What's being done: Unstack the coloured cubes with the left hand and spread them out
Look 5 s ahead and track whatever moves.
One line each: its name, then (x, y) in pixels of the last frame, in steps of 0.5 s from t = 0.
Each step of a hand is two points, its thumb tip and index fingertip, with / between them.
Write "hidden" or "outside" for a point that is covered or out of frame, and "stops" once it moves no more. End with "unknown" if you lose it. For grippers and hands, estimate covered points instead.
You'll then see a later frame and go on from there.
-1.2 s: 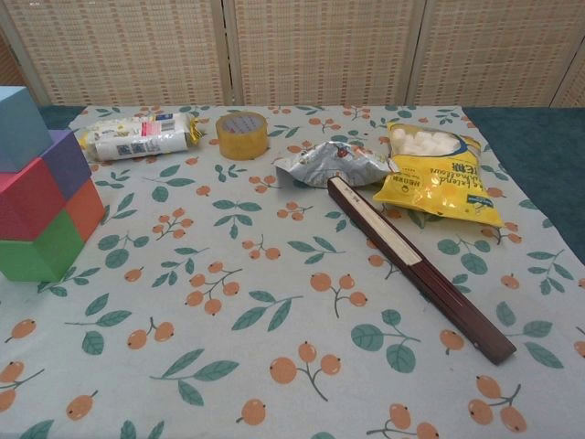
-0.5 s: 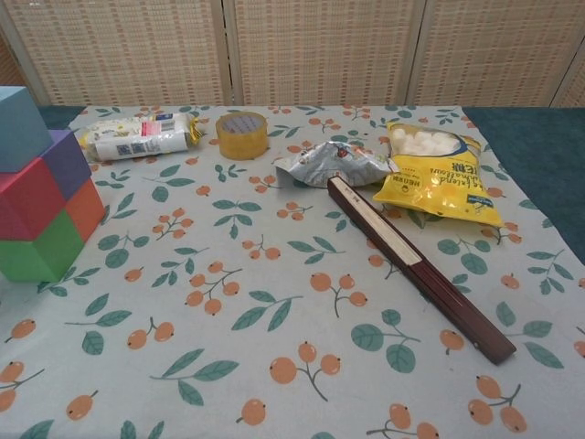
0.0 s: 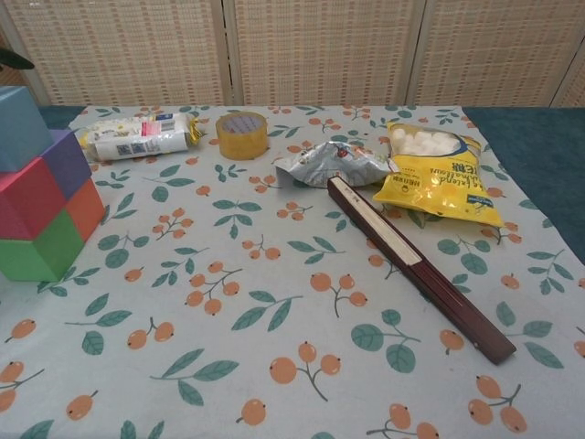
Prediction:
light blue cube: (9, 129) (11, 120) (110, 112) (229, 199) (250, 215) stops
red cube: (19, 198) (19, 198) (19, 198) (19, 198) (19, 198) (19, 198) (19, 198) (52, 207) (170, 240) (192, 244) (192, 244)
green cube: (35, 243) (35, 243) (35, 243) (35, 243) (35, 243) (35, 243) (35, 243) (47, 243) (83, 244) stops
left robot hand: (0, 142)/(34, 66) (0, 144)/(37, 88) (112, 135)/(149, 77) (231, 220)/(264, 172) (212, 205)/(256, 135) (124, 141)/(170, 50) outside outside (80, 246)/(133, 175) (146, 262)/(199, 180) (161, 272)/(212, 197)

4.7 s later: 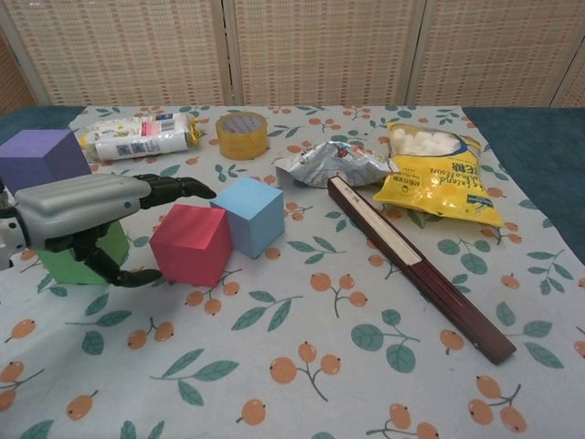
red cube: (192, 244) (192, 244) (187, 250) (173, 270) (178, 336) stops
purple cube: (43, 166) (43, 166) (43, 166) (43, 166) (43, 166) (43, 166) (43, 166) (51, 158) (103, 138) (146, 167) (153, 170)
left robot hand: (162, 273)/(216, 196) (161, 272)/(209, 198) (166, 268)/(204, 214) (142, 294)/(196, 222) (137, 356)/(203, 252) (73, 233)/(127, 129) (53, 189)/(93, 117) (63, 172)/(91, 125) (118, 152)/(138, 109) (158, 182)/(177, 142) (142, 170)/(171, 107)

